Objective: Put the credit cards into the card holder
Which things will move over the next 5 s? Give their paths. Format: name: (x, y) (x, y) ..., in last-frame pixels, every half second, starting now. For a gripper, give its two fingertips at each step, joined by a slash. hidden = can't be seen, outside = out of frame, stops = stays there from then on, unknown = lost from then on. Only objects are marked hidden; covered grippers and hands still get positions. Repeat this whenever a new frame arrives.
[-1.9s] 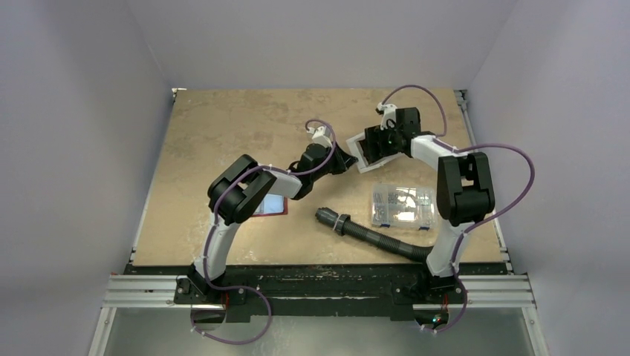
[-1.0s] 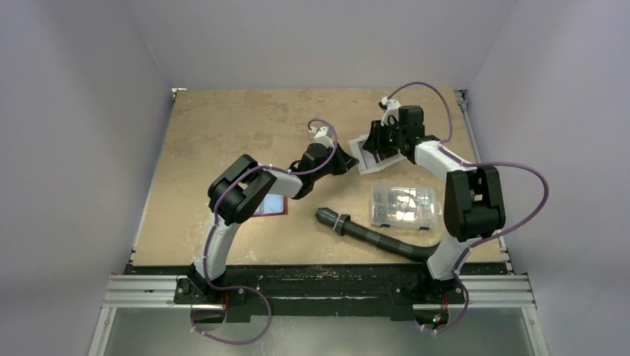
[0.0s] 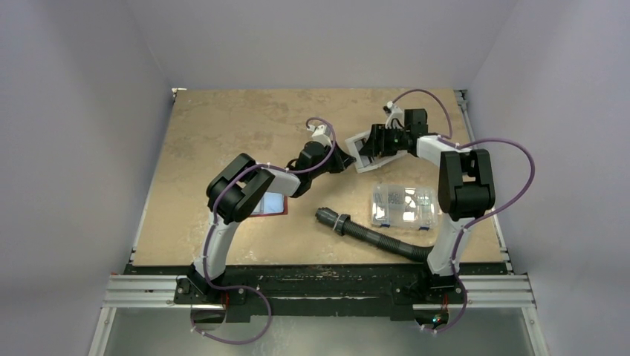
robot's right gripper: (358, 153)/(369, 152) (358, 156)/(362, 157) (359, 152)/(372, 155) (357, 152)/(371, 154) (361, 153)/(370, 154) (352, 158)/(357, 159) (355, 152)/(365, 153) (357, 155)/(370, 156) (355, 154)/(361, 155) (357, 153)/(359, 153) (373, 138)/(373, 138)

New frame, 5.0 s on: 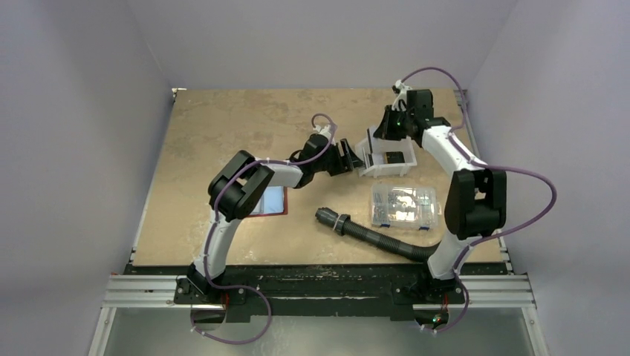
silver card with black stripe: (371, 144) (318, 138) (274, 155) (267, 161) (253, 191) (257, 200) (256, 201) (256, 200) (261, 197) (265, 197) (266, 194)
robot's left gripper: (353, 168)/(364, 164) (299, 149)/(303, 143) (275, 154)/(275, 150) (265, 144)/(265, 144) (256, 191)/(256, 191) (260, 203)/(260, 203) (258, 204)/(258, 204) (259, 204)/(259, 204) (262, 201)/(262, 201) (267, 201)/(267, 201) (269, 196)/(269, 196)
robot's right gripper: (375, 134)/(375, 134) (327, 132)/(327, 132) (281, 150)/(281, 150) (279, 146)/(281, 148) (267, 202)/(267, 202) (282, 203)/(282, 203) (282, 203)/(282, 203) (282, 203)/(282, 203) (282, 203)/(282, 203) (288, 193)/(288, 193) (289, 192)/(289, 192)

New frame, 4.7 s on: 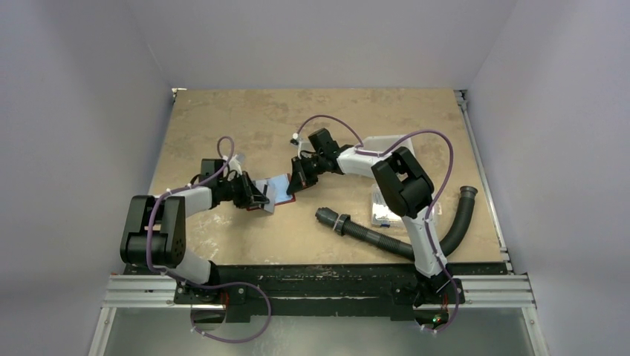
silver card with black stripe: (266, 197) (266, 192) (265, 190) (265, 190) (265, 191) (265, 191) (268, 190) (270, 190) (275, 189) (279, 188) (280, 188)
robot's left gripper: (268, 201)/(268, 201) (268, 192)/(268, 192) (270, 193)/(270, 193) (266, 192)/(272, 188) (262, 193)/(271, 188) (264, 194)/(265, 193) (267, 193)/(267, 193) (266, 194)/(272, 191) (273, 193)/(280, 191) (265, 193)/(277, 190) (229, 196)/(247, 187)

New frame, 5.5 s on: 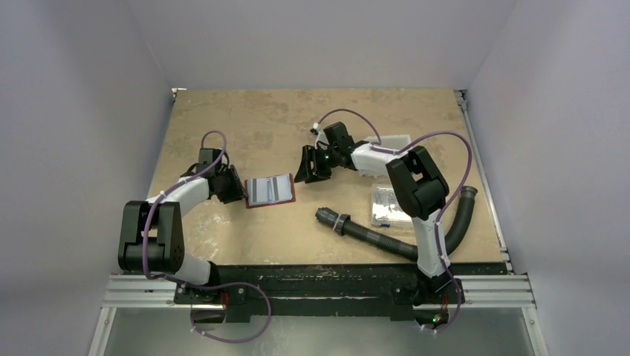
silver card with black stripe: (280, 188) (280, 189) (283, 196) (285, 198) (285, 198) (283, 200) hidden hidden hidden hidden hidden
robot's left gripper: (242, 197)/(247, 195) (243, 197)/(248, 195) (248, 198)/(251, 196) (248, 201)/(249, 200) (249, 202)/(249, 202) (248, 203)/(248, 203) (249, 204)/(249, 204) (258, 208)/(258, 208) (253, 214)/(259, 208) (246, 206)/(251, 202) (245, 205)/(247, 203)
robot's right gripper: (295, 180)/(305, 181) (279, 173)/(289, 173) (270, 180)/(278, 184) (291, 168)/(305, 167) (288, 185)/(302, 182) (284, 189)/(295, 191) (264, 184)/(272, 190) (264, 193)/(270, 195) (270, 199)/(270, 199) stops

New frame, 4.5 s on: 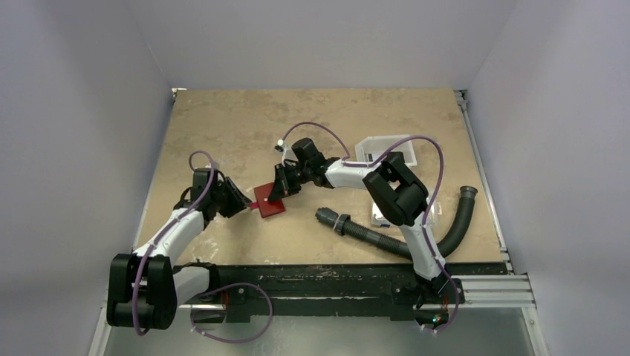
red card holder: (270, 200) (270, 200) (268, 200) (268, 200) (271, 200) (281, 207) (285, 208) (282, 206) stops
robot's left gripper: (246, 206)/(251, 202) (245, 204)/(247, 203) (256, 196)/(256, 196) (263, 197)/(263, 197) (250, 186)/(262, 180) (261, 176)/(270, 170) (268, 178)/(276, 174) (262, 203)/(268, 199) (256, 207)/(264, 202) (258, 212)/(262, 209) (260, 211)/(261, 210)
robot's right gripper: (270, 199)/(270, 199) (269, 200)/(269, 200) (267, 200)/(267, 200) (266, 200)/(267, 200) (267, 201)/(271, 199) (280, 211)/(285, 208) (284, 209)/(290, 205) (283, 209)/(283, 209) stops

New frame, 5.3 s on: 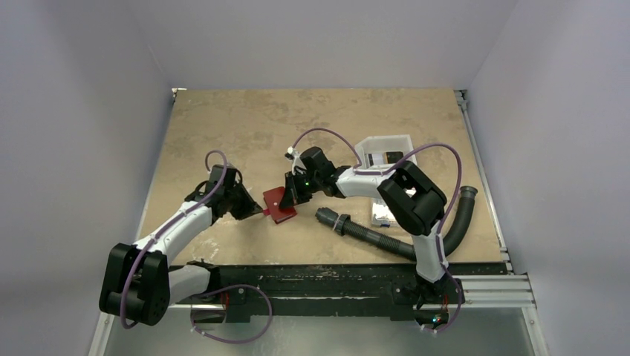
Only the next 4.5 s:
robot's left gripper: (261, 210)/(261, 210) (268, 208)/(268, 208) (271, 202)/(271, 202) (271, 201)/(271, 201) (273, 200)/(273, 200) (274, 199)/(274, 199) stops
robot's right gripper: (281, 207)/(281, 207) (277, 206)/(277, 206) (276, 206)/(276, 206) (275, 206)/(275, 206) (277, 205)/(277, 205) (289, 196)/(289, 196) stops

